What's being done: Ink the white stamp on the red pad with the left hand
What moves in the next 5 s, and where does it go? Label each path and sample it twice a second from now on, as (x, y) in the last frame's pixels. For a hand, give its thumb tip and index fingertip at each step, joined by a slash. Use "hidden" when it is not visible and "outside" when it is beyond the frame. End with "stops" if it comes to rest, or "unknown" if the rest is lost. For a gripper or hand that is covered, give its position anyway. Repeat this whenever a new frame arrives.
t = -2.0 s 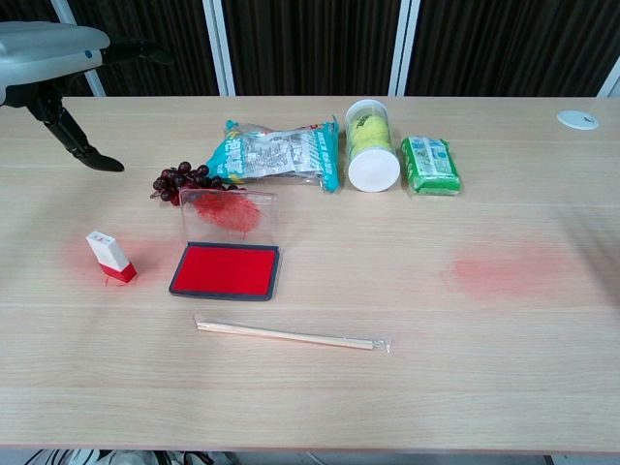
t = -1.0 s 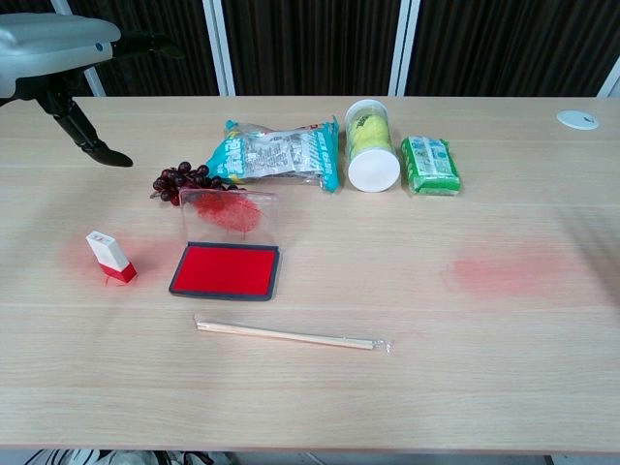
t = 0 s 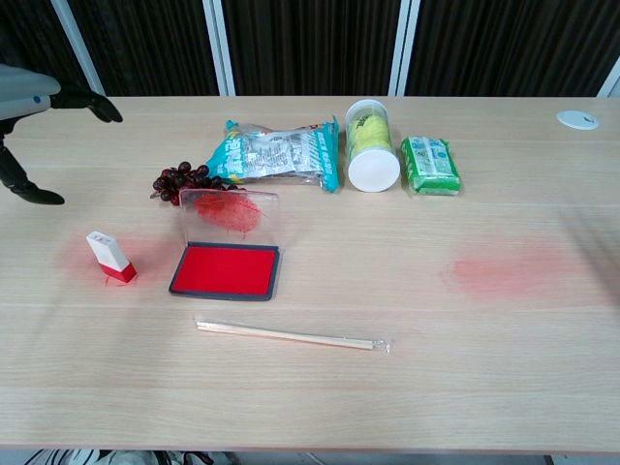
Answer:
white stamp with red base: (111, 257) (111, 257) (111, 257) (111, 257) (111, 257) (111, 257) (108, 257) (113, 241) (147, 242) (179, 248) (200, 253)
left robot hand: (62, 201)/(120, 119) (47, 233)/(96, 177) (76, 252)/(115, 211) (95, 263)/(124, 232) (103, 263)/(122, 241) (104, 262)/(117, 244) (105, 256)/(113, 243) (114, 243)/(121, 228) (147, 243)/(153, 227) (180, 249)/(187, 232) (203, 254)/(210, 236)

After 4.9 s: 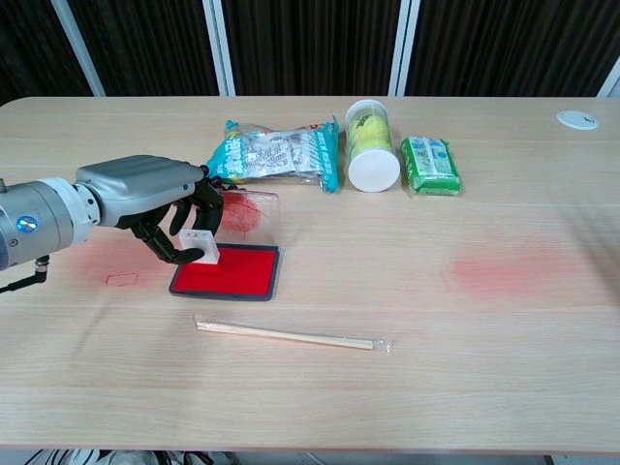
white stamp with red base: (200, 252) (202, 257) (207, 242) (205, 257) (201, 251) (150, 241) (112, 242) (120, 258) stops
left robot hand: (202, 253)/(209, 235) (206, 258)/(213, 240) (210, 243)/(217, 226) (208, 258)/(217, 240) (204, 252)/(212, 235) (151, 241)/(159, 225) (113, 243)/(120, 228) (120, 258)/(129, 242) (125, 259)/(134, 243) (122, 262)/(131, 246) (118, 260)/(128, 247)

